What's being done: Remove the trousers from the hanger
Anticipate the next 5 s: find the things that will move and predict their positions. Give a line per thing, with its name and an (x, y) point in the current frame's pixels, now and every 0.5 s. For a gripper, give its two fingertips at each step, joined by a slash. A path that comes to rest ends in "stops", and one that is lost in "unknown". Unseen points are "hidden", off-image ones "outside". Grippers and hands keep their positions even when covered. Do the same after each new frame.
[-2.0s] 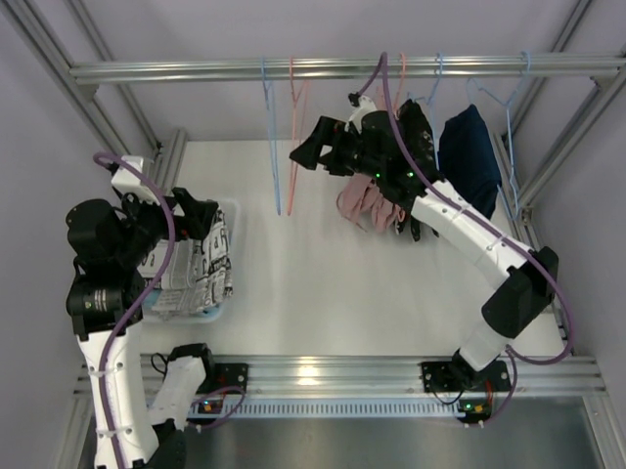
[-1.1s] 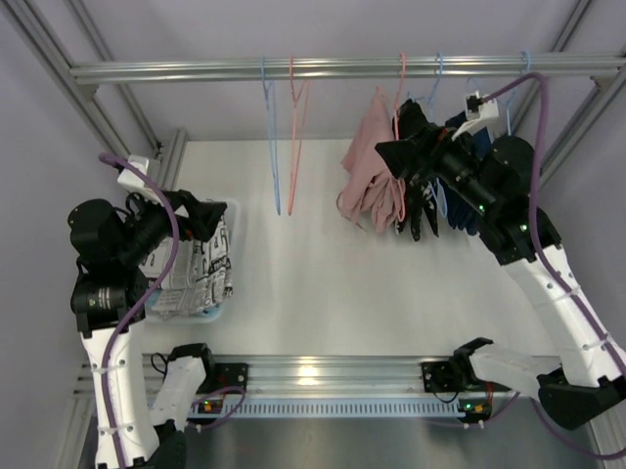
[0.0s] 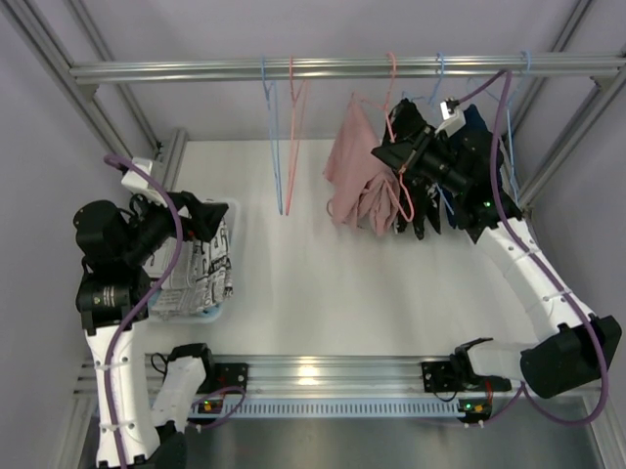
pink trousers: (362, 174) (369, 165) (378, 163) (390, 170) (390, 172) (390, 195) (385, 199) (386, 193) (379, 181) (376, 185) (352, 183)
pink wire hanger: (385, 145) (400, 143) (411, 146) (417, 156) (422, 162) (415, 182) (411, 183) (411, 176) (411, 173) (409, 173) (389, 167)
robot's left gripper: (191, 194)/(226, 203) (196, 176)/(229, 191) (298, 144)/(325, 177) (371, 189)/(395, 228) (381, 173)/(406, 207) (366, 201)/(386, 240) (374, 207)/(390, 248) (377, 187)/(397, 223) (378, 184)/(380, 187) (384, 183)/(384, 183) (359, 159)/(359, 159)
robot's right gripper: (374, 149)/(375, 149) (383, 138)/(384, 138) (396, 154)/(396, 154) (402, 164)/(402, 164) (408, 171)/(409, 171) (403, 193)/(403, 193) (396, 191)/(396, 191) (396, 187)/(396, 188) (396, 186)/(396, 186) (394, 186)/(395, 186) (389, 191)/(389, 192)

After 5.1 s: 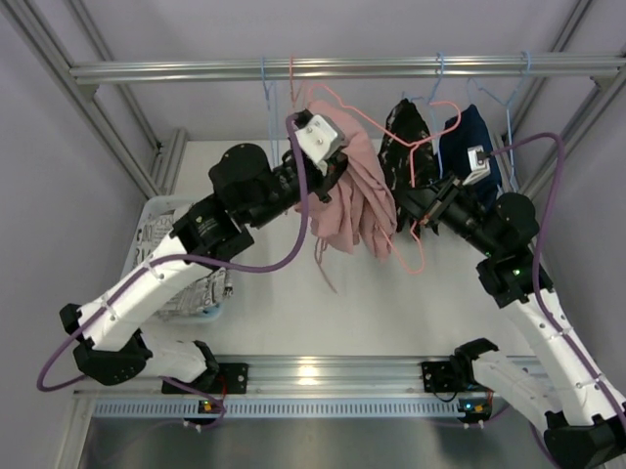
pink trousers: (348, 183) (331, 132) (225, 106) (66, 210) (144, 234) (157, 239) (167, 242) (175, 245) (179, 247) stops
pink wire hanger: (386, 166) (393, 166) (401, 176) (396, 175) (393, 172) (390, 173) (391, 174) (386, 173) (369, 164) (362, 142) (355, 133)
robot's left gripper: (357, 150)/(357, 150) (326, 63)/(326, 63) (140, 12)/(140, 12) (31, 175)/(31, 175) (95, 199)/(95, 199) (132, 209)/(132, 209) (179, 238)/(182, 238) (164, 217)/(206, 226) (152, 195)/(199, 204) (166, 186)/(210, 192) (172, 185)/(215, 189)
robot's right gripper: (389, 191)/(390, 191) (388, 191)/(388, 191) (388, 192)/(388, 192) (383, 189)/(383, 189) (378, 188)/(379, 188) (377, 189)/(378, 189) (378, 189)/(378, 189) (374, 194)/(374, 194) (353, 190)/(353, 190) (348, 148)/(349, 148) (337, 148)/(338, 148)

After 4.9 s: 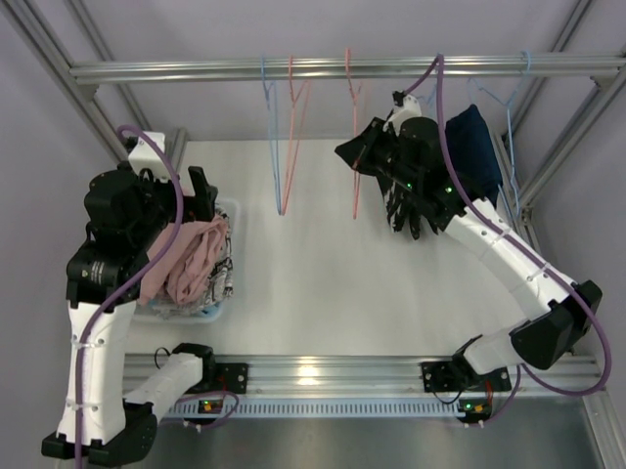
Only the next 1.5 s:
robot's left gripper: (172, 185)/(215, 189) (176, 190)/(218, 192) (195, 200)/(233, 204) (191, 183)/(230, 187)
robot's right gripper: (337, 149)/(338, 149) (332, 139)/(332, 139) (322, 153)/(339, 157) (389, 154)/(424, 144)

